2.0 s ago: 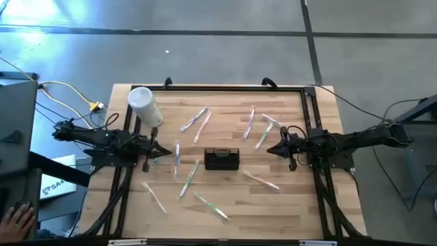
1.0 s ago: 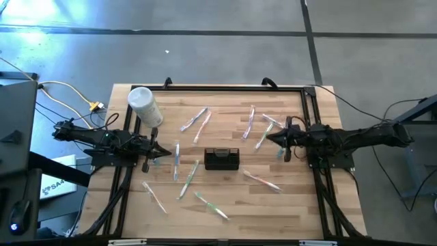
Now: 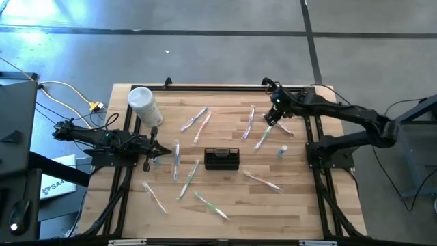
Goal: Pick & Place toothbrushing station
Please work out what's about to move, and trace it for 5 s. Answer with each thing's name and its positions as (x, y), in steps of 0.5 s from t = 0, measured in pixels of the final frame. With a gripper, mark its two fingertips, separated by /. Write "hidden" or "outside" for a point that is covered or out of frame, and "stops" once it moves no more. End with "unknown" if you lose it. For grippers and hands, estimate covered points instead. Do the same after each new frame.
purple wrapped toothbrush: (279, 124) (279, 124) (279, 124) (279, 124) (275, 123) (271, 122) (260, 131) (248, 140) (240, 145) (234, 143) (233, 145)
robot's right gripper: (271, 113)/(277, 109) (267, 119)/(273, 114) (267, 124)/(272, 118) (265, 124)/(270, 119) (267, 120)/(268, 119) (263, 113)/(263, 113) (245, 135)/(245, 135) (248, 139)/(248, 139) (239, 144)/(239, 143) (233, 141)/(233, 141) (231, 142)/(231, 142)

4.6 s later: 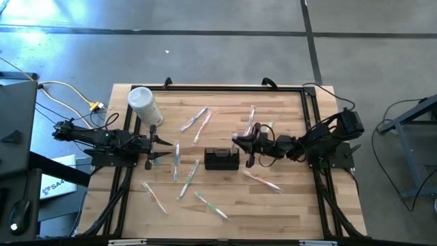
robot's left gripper: (173, 147)/(172, 154) (173, 147)/(172, 154) (173, 147)/(172, 154) (173, 147)/(172, 154) (173, 147)/(172, 154) (170, 136)/(170, 143) (181, 127)/(184, 133) (187, 114)/(191, 119) (188, 121)/(192, 125) (188, 122)/(191, 126) (186, 126)/(189, 130)
robot's right gripper: (232, 140)/(233, 140) (231, 143)/(231, 142) (230, 146)/(231, 145) (230, 150)/(231, 144) (232, 149)/(235, 140) (242, 146)/(248, 136) (246, 143)/(253, 134) (250, 142)/(258, 133) stops

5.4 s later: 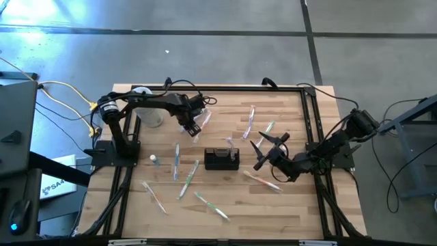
blue wrapped toothbrush: (194, 120) (186, 118) (171, 114) (203, 147) (215, 170) (227, 193) (230, 189) (232, 186) (235, 178) (235, 176) (234, 173)
robot's left gripper: (185, 128)/(186, 129) (181, 122)/(181, 122) (181, 111)/(181, 112) (197, 140)/(197, 140) (222, 172)/(222, 172) (228, 183)/(228, 183) (234, 178)/(233, 178) (233, 178)/(233, 178) (236, 168)/(235, 168) stops
robot's right gripper: (251, 142)/(258, 133) (251, 141)/(259, 133) (259, 140)/(267, 132) (274, 153)/(277, 142) (265, 162)/(264, 151) (250, 166)/(246, 153) (235, 174)/(231, 160) (232, 171)/(228, 159) (232, 171)/(228, 160) (231, 167)/(228, 159) (229, 161)/(229, 160)

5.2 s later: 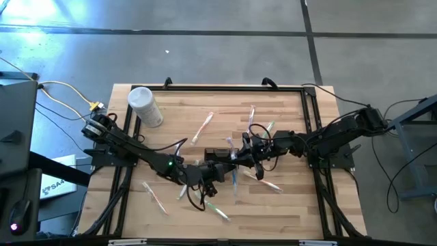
blue wrapped toothbrush: (234, 172) (235, 167) (242, 154) (240, 146) (235, 147) (235, 149) (233, 151) stops
robot's left gripper: (236, 167)/(235, 167) (234, 167)/(232, 169) (216, 141)/(216, 148) (201, 120)/(202, 128) (202, 122)/(202, 130) (203, 127)/(202, 135) (209, 133)/(208, 140) (210, 133)/(209, 141) stops
robot's right gripper: (229, 161)/(229, 160) (230, 158)/(230, 157) (242, 142)/(242, 141) (238, 135)/(238, 134) (235, 136)/(235, 135) (235, 138)/(235, 137) (230, 140)/(230, 139) (230, 141)/(231, 140) (231, 142)/(231, 141) (231, 143)/(232, 142) (231, 146)/(232, 143)

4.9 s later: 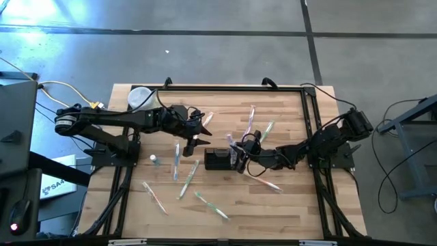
robot's right gripper: (231, 146)/(232, 144) (229, 148)/(233, 140) (232, 147)/(238, 135) (249, 154)/(255, 141) (266, 167)/(268, 154) (284, 170)/(292, 164) (283, 154)/(293, 151) (279, 147)/(290, 145) (279, 150)/(289, 148) (280, 150)/(284, 148) (280, 148)/(283, 146)

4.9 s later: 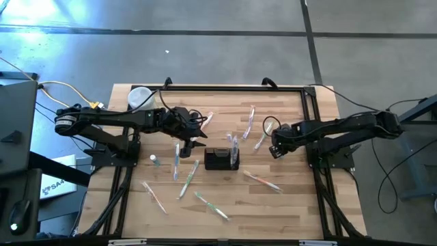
small blue bottle with white cap: (282, 151) (269, 154) (246, 163) hidden hidden hidden (218, 169) stops
robot's left gripper: (207, 138)/(206, 145) (207, 139)/(206, 147) (203, 151)/(201, 159) (195, 152)/(193, 160) (195, 151)/(194, 159) (206, 157)/(203, 165) (212, 163)/(209, 171) (216, 159)/(213, 172) (219, 163)/(215, 178) (223, 165)/(219, 179) (222, 168)/(220, 174)
robot's right gripper: (281, 148)/(284, 147) (268, 152)/(270, 150) (246, 165)/(247, 161) (228, 155)/(230, 151) (225, 160)/(226, 156) (224, 164)/(225, 159) (222, 172)/(223, 167) stops

